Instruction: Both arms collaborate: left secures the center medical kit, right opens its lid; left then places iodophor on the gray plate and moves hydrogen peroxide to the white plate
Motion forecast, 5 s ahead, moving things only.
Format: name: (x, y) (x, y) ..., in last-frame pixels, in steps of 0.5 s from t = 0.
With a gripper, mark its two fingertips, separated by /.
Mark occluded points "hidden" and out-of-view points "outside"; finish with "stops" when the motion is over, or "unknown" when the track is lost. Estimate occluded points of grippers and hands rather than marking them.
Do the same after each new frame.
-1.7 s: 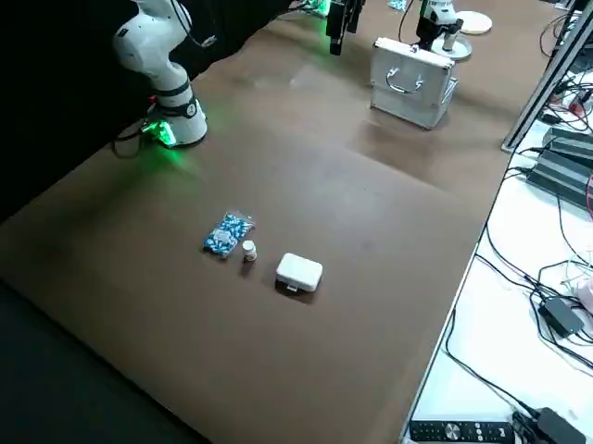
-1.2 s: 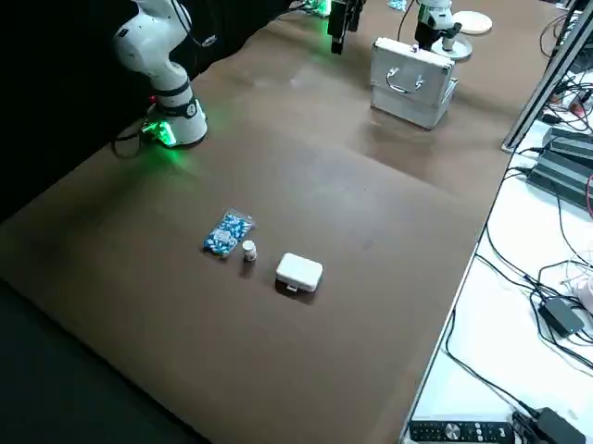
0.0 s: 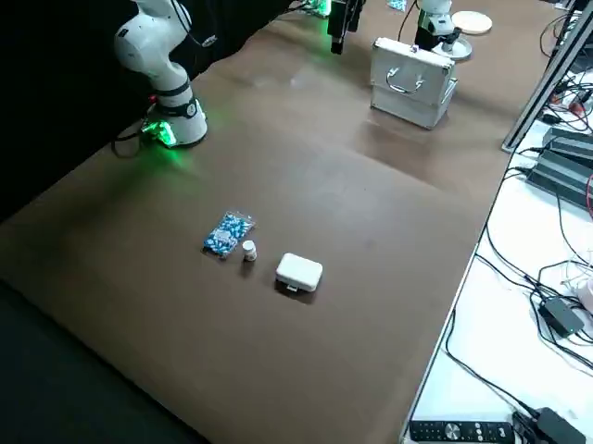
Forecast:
white hydrogen peroxide bottle: hidden hidden hidden hidden (460, 27) (467, 12) (473, 0) hidden hidden hidden hidden
right black gripper: (416, 68)/(425, 63) (416, 68)/(425, 63) (421, 61)/(430, 56) (433, 43)/(441, 38) (445, 26)/(452, 19) outside outside outside outside outside outside

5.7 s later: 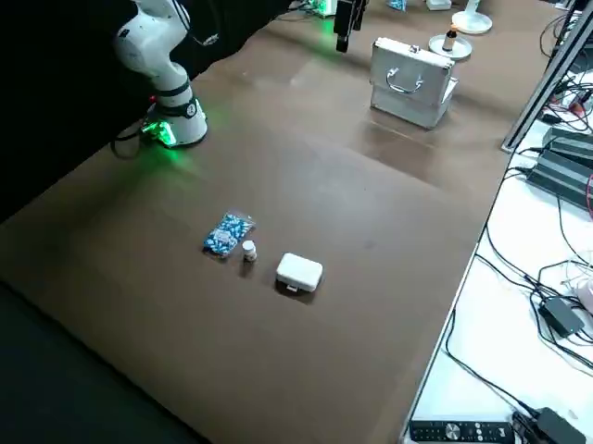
left black gripper: (341, 50)/(357, 30) (341, 50)/(357, 30) (342, 51)/(357, 30) (342, 51)/(358, 30) (345, 51)/(360, 30) (346, 52)/(361, 31) (340, 58)/(356, 35) (334, 63)/(351, 40) (335, 61)/(352, 39) stops

